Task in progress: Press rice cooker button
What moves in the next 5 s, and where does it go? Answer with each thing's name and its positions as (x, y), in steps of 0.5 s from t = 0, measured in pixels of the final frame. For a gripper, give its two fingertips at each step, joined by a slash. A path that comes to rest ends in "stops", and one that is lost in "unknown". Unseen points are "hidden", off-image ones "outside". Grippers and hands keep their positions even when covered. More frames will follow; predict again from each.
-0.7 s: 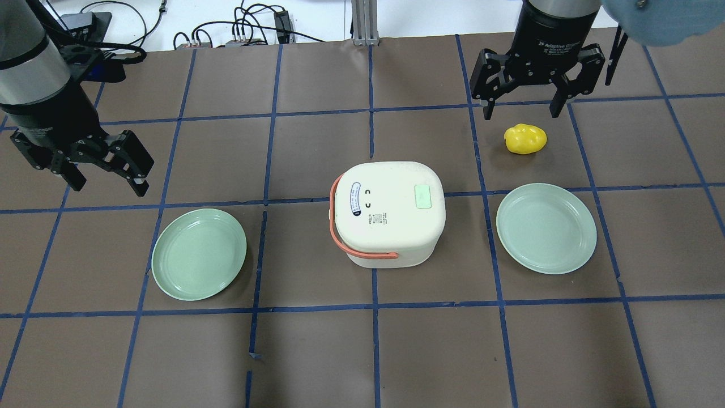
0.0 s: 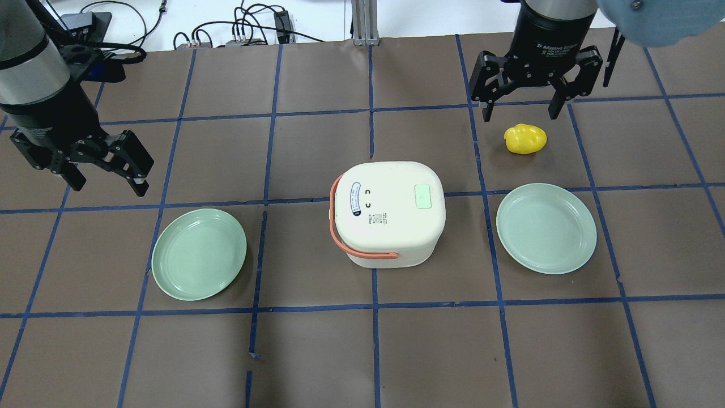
white rice cooker lid: (390, 206) (390, 206) (390, 206) (390, 206) (390, 206) (390, 206) (390, 206) (390, 206) (390, 205) (381, 197) (361, 181)
robot's right gripper: (489, 116)/(549, 114) (488, 116)/(549, 114) (489, 114)/(550, 112) (454, 124)/(514, 124) (431, 160)/(455, 161) (435, 180)/(436, 180) (428, 182)/(429, 182) (426, 188)/(428, 188) (426, 193)/(427, 193) (418, 176)/(423, 177) (395, 112)/(441, 120)

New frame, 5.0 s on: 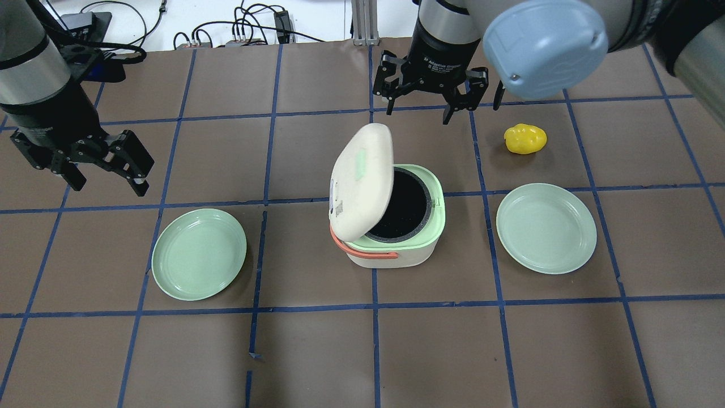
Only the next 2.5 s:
white rice cooker lid: (361, 181) (353, 181) (344, 180) (336, 179) stops
robot's right gripper: (395, 112)/(441, 120) (448, 90)/(505, 91) (472, 96)/(531, 93) (491, 105)/(551, 98) (505, 125)/(565, 117) (508, 124)/(567, 116)

